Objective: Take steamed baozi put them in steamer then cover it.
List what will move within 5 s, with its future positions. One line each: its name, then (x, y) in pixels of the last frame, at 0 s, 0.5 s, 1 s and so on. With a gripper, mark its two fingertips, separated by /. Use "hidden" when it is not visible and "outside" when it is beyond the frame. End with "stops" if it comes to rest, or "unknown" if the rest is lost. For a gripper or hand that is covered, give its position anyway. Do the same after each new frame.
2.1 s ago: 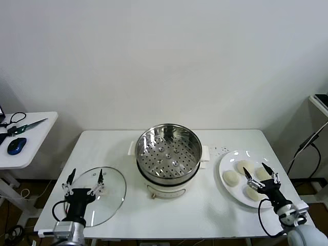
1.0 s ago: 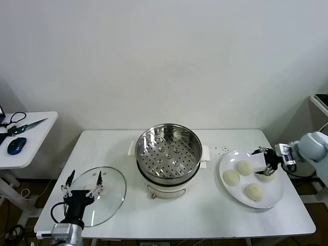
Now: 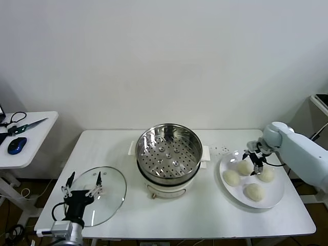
white baozi: (245, 167) (245, 166) (241, 158) (220, 131) (187, 124) (169, 136) (168, 143) stops
robot's left gripper: (74, 172)/(99, 171) (74, 172)/(99, 171) (74, 172)/(99, 172) (73, 174)/(98, 173) (72, 176)/(98, 176) (72, 177)/(97, 176) (73, 178)/(98, 177) (73, 177)/(98, 177) (74, 176)/(99, 176) (75, 177)/(100, 176) (73, 179)/(98, 178)
robot's right gripper: (244, 161)/(251, 177) (244, 163)/(250, 176) (238, 147)/(246, 160) (206, 122)/(219, 131) (171, 127)/(187, 129) (163, 140)/(178, 139) (162, 144)/(179, 143) (165, 135)/(184, 137) (195, 121)/(208, 135) (227, 146)/(234, 163) (234, 166)/(240, 183)

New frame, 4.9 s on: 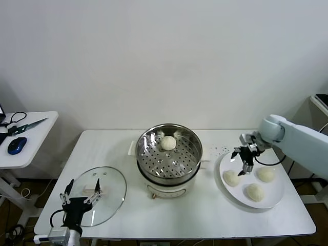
white baozi: (231, 178) (231, 178) (232, 177) (229, 162) (208, 132) (175, 130) (163, 139) (158, 149) (153, 159) stops
robot's left gripper: (73, 179)/(98, 178) (73, 181)/(98, 180) (74, 181)/(99, 181) (75, 182)/(100, 182) (84, 179)/(108, 180) (83, 178)/(108, 180) (81, 180)/(107, 181) (81, 180)/(106, 181) (79, 181)/(104, 182) (80, 183)/(105, 184) (79, 187)/(104, 188)
robot's right gripper: (234, 164)/(240, 181) (231, 172)/(236, 189) (232, 172)/(236, 186) (228, 154)/(232, 168) (203, 121)/(206, 135) (169, 125)/(173, 140) (156, 145)/(160, 160) (153, 149)/(158, 166) (167, 139)/(174, 156) (211, 137)/(218, 155) (243, 166)/(251, 185)

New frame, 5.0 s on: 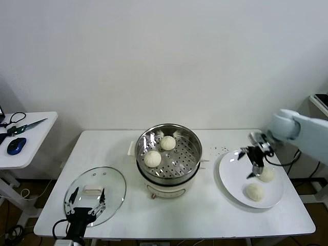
white baozi: (255, 192) (255, 192) (256, 192) (255, 191) (252, 185) (238, 159) (201, 132) (173, 148) (171, 168) (172, 169) (173, 171)
robot's right gripper: (243, 166)/(251, 185) (253, 182)/(261, 201) (254, 185)/(262, 203) (253, 185)/(261, 201) (251, 182)/(259, 198) (230, 145)/(242, 157) (186, 126)/(203, 133) (163, 153)/(181, 154) (163, 169)/(181, 169) (163, 172)/(184, 171) (166, 154)/(187, 157)

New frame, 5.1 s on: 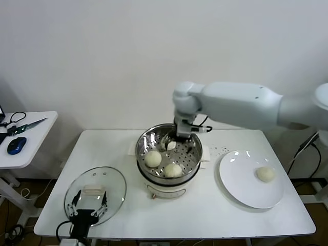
white baozi: (265, 174) (265, 174) (265, 174) (265, 174) (265, 174) (265, 174) (261, 166) (236, 140) (196, 125) (184, 142) (183, 152)
robot's left gripper: (81, 189)/(105, 190) (80, 189)/(105, 190) (80, 187)/(105, 188) (81, 187)/(106, 188) (83, 188)/(107, 189) (83, 190)/(107, 191) (85, 189)/(109, 190) (91, 186)/(114, 188) (97, 186)/(120, 189) stops
robot's right gripper: (171, 146)/(191, 151) (213, 128)/(223, 145) (252, 153)/(259, 170) (265, 164)/(272, 181) (265, 167)/(272, 184) (263, 168)/(269, 183) (262, 163)/(267, 178) (233, 129)/(236, 143) (195, 121)/(198, 136) (182, 138)/(186, 152) (183, 147)/(188, 162)

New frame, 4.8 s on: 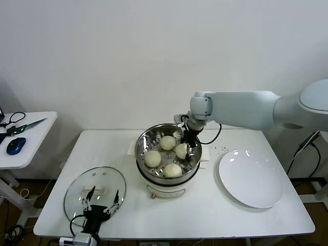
robot's left gripper: (95, 186)/(118, 189) (96, 186)/(118, 189) (95, 185)/(117, 189) (93, 179)/(116, 182) (85, 173)/(109, 176) (73, 167)/(94, 176) (89, 175)/(94, 189) (95, 178)/(96, 192) (94, 173)/(95, 186) (94, 173)/(96, 181) (95, 177)/(95, 178)
robot's right gripper: (183, 146)/(187, 160) (183, 145)/(188, 162) (183, 137)/(188, 154) (185, 116)/(183, 135) (204, 110)/(193, 125) (226, 121)/(211, 131) (243, 142)/(225, 150) (247, 152)/(229, 160) (247, 157)/(230, 164) (245, 161)/(228, 169) (244, 162)/(227, 170)

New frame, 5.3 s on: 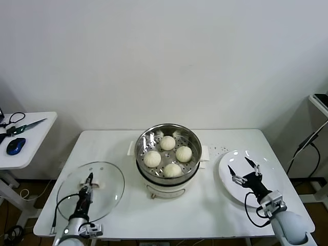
glass lid with white handle: (91, 192) (83, 174) (103, 157) (140, 148) (163, 149) (168, 150) stops
robot's left gripper: (93, 173)/(93, 174) (79, 154)/(80, 155) (101, 135)/(102, 136) (139, 126)/(140, 128) (165, 127)/(165, 128) (170, 130)/(170, 132) (169, 131)/(169, 132) (169, 131)/(169, 133) (168, 129)/(168, 136) (161, 126)/(164, 142) (134, 132)/(145, 147)
robot's right gripper: (245, 161)/(228, 168) (246, 158)/(229, 166) (244, 155)/(228, 164) (247, 156)/(231, 164) (250, 158)/(233, 166) (250, 159)/(233, 166) (250, 160)/(234, 168) (250, 160)/(234, 168) (250, 160)/(234, 168) (251, 160)/(235, 167) (253, 158)/(236, 165)

